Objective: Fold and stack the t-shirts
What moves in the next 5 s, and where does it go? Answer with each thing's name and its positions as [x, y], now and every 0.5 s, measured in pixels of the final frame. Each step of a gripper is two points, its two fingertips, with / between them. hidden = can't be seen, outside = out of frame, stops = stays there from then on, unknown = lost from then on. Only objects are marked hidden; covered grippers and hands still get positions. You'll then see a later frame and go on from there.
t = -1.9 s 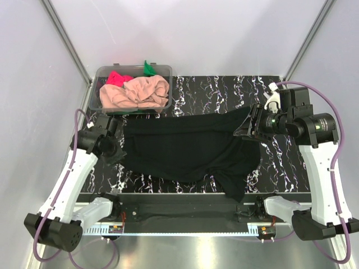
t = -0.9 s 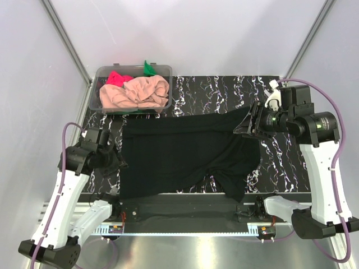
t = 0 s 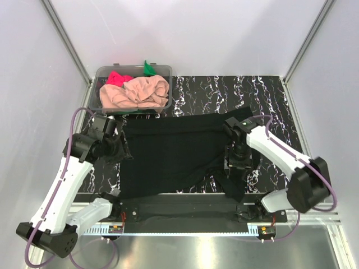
robot's left gripper: [121, 160]/[132, 156] [120, 166]/[130, 162] [122, 164]/[132, 161] [123, 160]/[133, 157] [125, 159]/[135, 155] [128, 153]/[138, 150] [134, 150]/[144, 147] [134, 153]/[144, 150] [138, 154]/[147, 151] [139, 150]/[149, 147] [139, 150]/[148, 147]
robot's right gripper: [229, 177]/[242, 178] [232, 183]/[244, 187] [234, 176]/[245, 184] [243, 161]/[253, 171] [244, 167]/[254, 179] [243, 168]/[254, 181] [236, 171]/[251, 181] [229, 175]/[244, 183] [226, 183]/[238, 193] [223, 182]/[234, 193] [226, 187]/[232, 192]

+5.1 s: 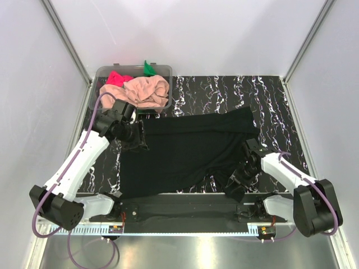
robot's left gripper: [138, 150]/[148, 148] [137, 150]/[147, 148] [136, 152]/[146, 150] [135, 155]/[145, 153] [137, 150]/[146, 148] [137, 150]/[146, 147] [142, 148]/[152, 146] [147, 148]/[156, 146] [143, 149]/[153, 147] [141, 155]/[151, 153] [142, 156]/[151, 155]
robot's right gripper: [228, 187]/[231, 190] [227, 182]/[231, 185] [222, 182]/[233, 186] [222, 185]/[234, 189] [221, 181]/[230, 190] [230, 173]/[235, 186] [227, 168]/[229, 183] [227, 168]/[231, 184] [230, 176]/[242, 188] [223, 173]/[240, 175] [220, 184]/[237, 186]

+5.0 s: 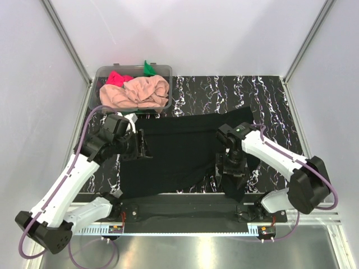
robot's left gripper: [142, 157]/[152, 155] [145, 157]/[154, 155] [146, 154]/[156, 152] [147, 151]/[156, 149] [147, 153]/[157, 151] [150, 156]/[160, 155] [151, 156]/[160, 156] [151, 156]/[160, 156] [151, 152]/[160, 151] [144, 156]/[154, 156] [133, 183]/[144, 182]
robot's right gripper: [219, 185]/[237, 187] [216, 189]/[234, 190] [216, 184]/[230, 195] [226, 178]/[232, 195] [225, 176]/[228, 192] [226, 176]/[230, 192] [227, 182]/[230, 193] [230, 184]/[230, 184] [237, 170]/[237, 170] [241, 164]/[241, 164] [242, 161]/[242, 161]

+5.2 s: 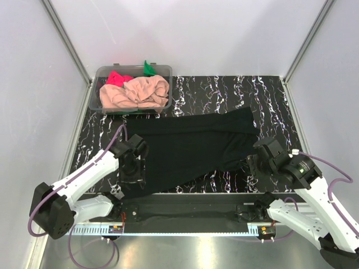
robot's left gripper: [130, 188]/[142, 186] [128, 190]/[141, 188] [127, 192]/[140, 189] [131, 195]/[143, 191] [132, 196]/[143, 193] [133, 197]/[143, 194] [137, 196]/[140, 194] [138, 194]/[139, 193] [136, 185]/[141, 184] [135, 181]/[140, 179] [123, 185]/[138, 181]
robot's right gripper: [242, 162]/[242, 162] [243, 163]/[243, 163] [244, 163]/[244, 163] [244, 165]/[244, 165] [244, 165]/[244, 165] [244, 165]/[244, 165] [244, 165]/[244, 165] [245, 166]/[245, 166] [243, 170]/[243, 170] stops

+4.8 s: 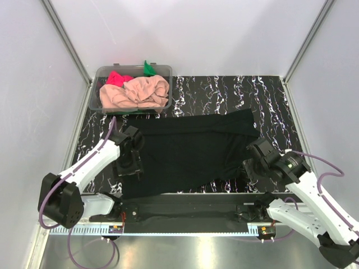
black t-shirt: [186, 152] [186, 152] [186, 152] [186, 152] [186, 152] [186, 152] [186, 152] [185, 154] [186, 154] [188, 150] [190, 146]
robot's left gripper: [124, 182]/[138, 179] [123, 191]/[137, 187] [130, 190]/[143, 186] [131, 194]/[144, 189] [134, 192]/[145, 185] [130, 194]/[141, 188] [131, 195]/[142, 187] [136, 193]/[138, 191] [135, 189]/[135, 189] [130, 171]/[130, 171] [124, 163]/[124, 163]
robot's right gripper: [241, 169]/[241, 169] [242, 168]/[242, 168] [242, 169]/[242, 169] [243, 169]/[243, 169] [242, 170]/[242, 170] [240, 173]/[240, 173] [237, 173]/[237, 173] [235, 173]/[235, 173] [234, 175]/[234, 175] [236, 173]/[236, 173] [236, 163]/[236, 163]

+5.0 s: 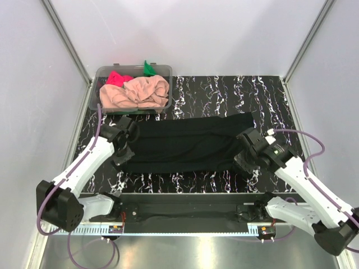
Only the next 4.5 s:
robot's left gripper: [124, 163]/[124, 163] [124, 156]/[124, 156] [126, 153]/[126, 153] [127, 146]/[127, 146] [129, 144]/[129, 144] [127, 142]/[131, 141] [126, 139]/[133, 138] [126, 127]/[133, 126] [129, 128]/[136, 127] [133, 149]/[141, 147]
robot's right gripper: [236, 163]/[236, 163] [241, 152]/[241, 152] [239, 147]/[239, 147] [239, 141]/[239, 141] [237, 137]/[237, 137] [236, 136]/[236, 136] [235, 133]/[235, 133] [235, 125]/[236, 126] [234, 127]/[239, 130] [240, 122]/[245, 126]

